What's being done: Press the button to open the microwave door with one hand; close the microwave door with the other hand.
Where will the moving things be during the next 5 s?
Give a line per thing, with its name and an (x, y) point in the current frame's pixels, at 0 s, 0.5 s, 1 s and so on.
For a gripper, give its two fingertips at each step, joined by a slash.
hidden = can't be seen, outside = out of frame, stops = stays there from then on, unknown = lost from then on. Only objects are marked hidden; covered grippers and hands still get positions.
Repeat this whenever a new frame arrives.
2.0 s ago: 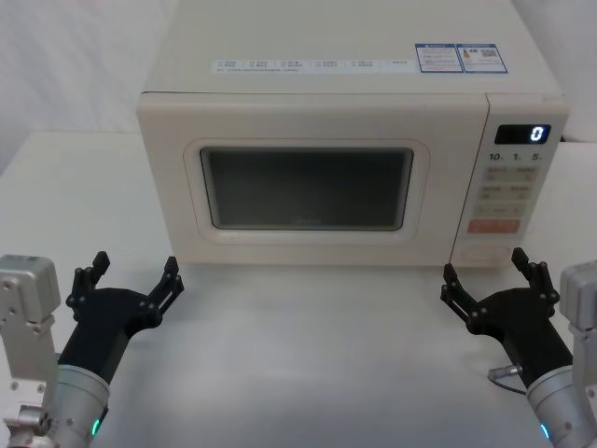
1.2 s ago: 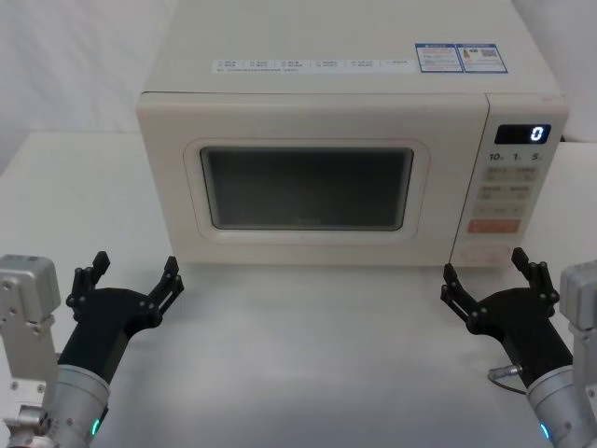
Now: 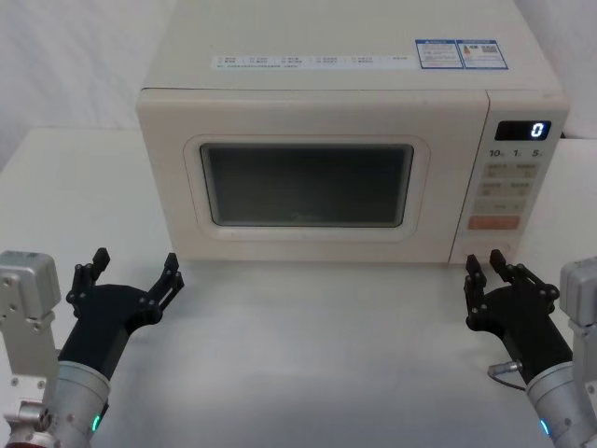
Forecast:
right gripper: (471, 258)/(495, 252) (481, 258)/(490, 257) (484, 262)/(493, 261) (482, 261)/(491, 260) (479, 254)/(488, 253) (480, 250)/(489, 249) (472, 247)/(479, 246) (481, 252)/(489, 252) stops

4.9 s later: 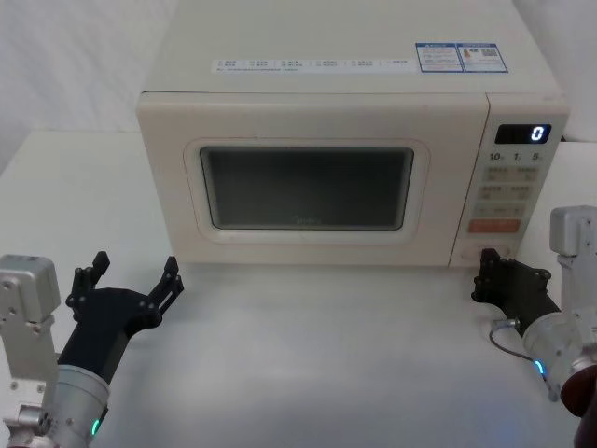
cream microwave door: (312, 177) (311, 177) (309, 179) (283, 240) (214, 276) (185, 276) stops
right gripper: (485, 250)/(493, 250) (483, 245)/(490, 245) (476, 243)/(483, 243) (472, 241)/(479, 241) (472, 243)/(479, 242) (472, 247)/(480, 246) (484, 250)/(492, 249) (518, 246)/(526, 245) (552, 242)/(561, 241) (571, 238)/(582, 236) (566, 235)/(583, 231)

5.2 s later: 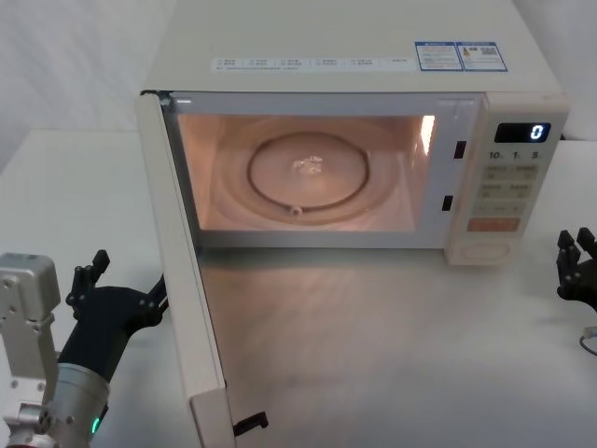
left gripper: (104, 253)/(173, 258) (104, 253)/(173, 258) (104, 253)/(173, 258) (107, 253)/(169, 258) (110, 252)/(165, 258) (118, 254)/(155, 258) (128, 257)/(142, 258) (131, 258)/(139, 259) (121, 258)/(129, 259) (126, 238)/(134, 241) (135, 213)/(144, 219)
right gripper: (564, 233)/(584, 230) (552, 235)/(590, 227) (539, 237)/(595, 225) stops

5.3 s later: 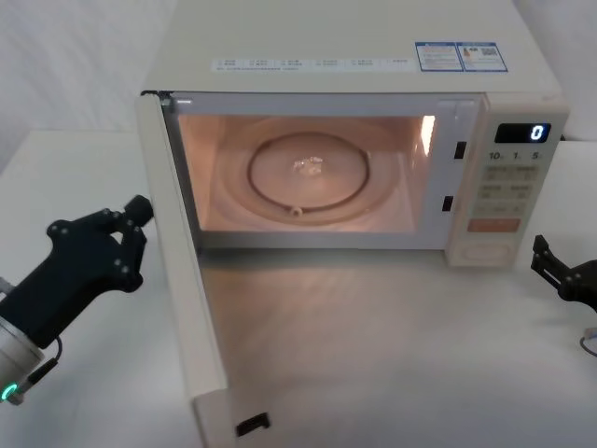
cream microwave door: (187, 277) (242, 251) (298, 225) (313, 215) (314, 205) (315, 195) (315, 186) (313, 181) stops
left gripper: (141, 199)/(149, 205) (212, 205)/(218, 213) (283, 210)/(288, 220) (343, 205)/(347, 215) (374, 179)/(379, 187) (376, 147)/(382, 154) (376, 128)/(382, 134) (393, 126)/(400, 133) (401, 124)/(408, 131) (406, 135)/(413, 141) (381, 156)/(387, 162)

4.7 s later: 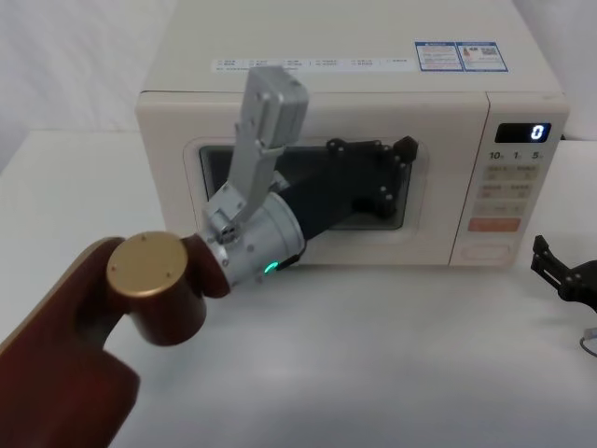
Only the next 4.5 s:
left gripper: (409, 139)/(415, 146) (362, 168)/(368, 174) (304, 197)/(312, 202) (231, 218)/(238, 221) (174, 228)/(182, 230) (153, 241)/(161, 243) (140, 246)/(155, 248) (135, 243)/(165, 246) (126, 241)/(175, 246) (117, 241)/(183, 247)

